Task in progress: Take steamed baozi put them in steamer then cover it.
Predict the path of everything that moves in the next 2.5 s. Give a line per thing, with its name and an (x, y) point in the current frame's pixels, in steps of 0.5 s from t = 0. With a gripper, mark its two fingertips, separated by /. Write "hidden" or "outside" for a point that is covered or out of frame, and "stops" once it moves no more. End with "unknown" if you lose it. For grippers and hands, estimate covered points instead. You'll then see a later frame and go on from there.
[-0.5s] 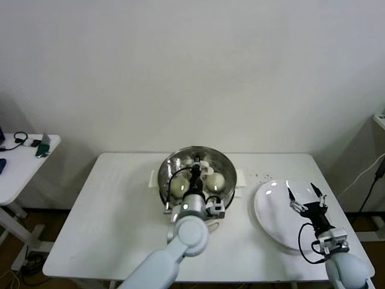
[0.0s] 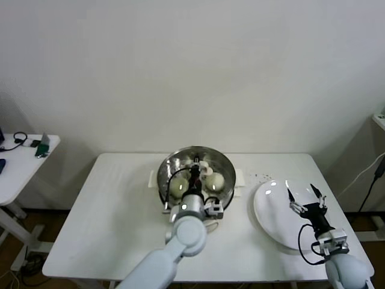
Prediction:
robot's left gripper: (196, 155)/(196, 157) (194, 153)/(195, 163) (190, 153)/(194, 172) (154, 154)/(167, 172) (105, 173)/(130, 183) (89, 190)/(116, 192)
robot's right gripper: (315, 186)/(291, 190) (316, 186)/(292, 190) (317, 187)/(293, 191) (317, 186)/(293, 190) (311, 188)/(287, 193) (307, 194)/(283, 199)

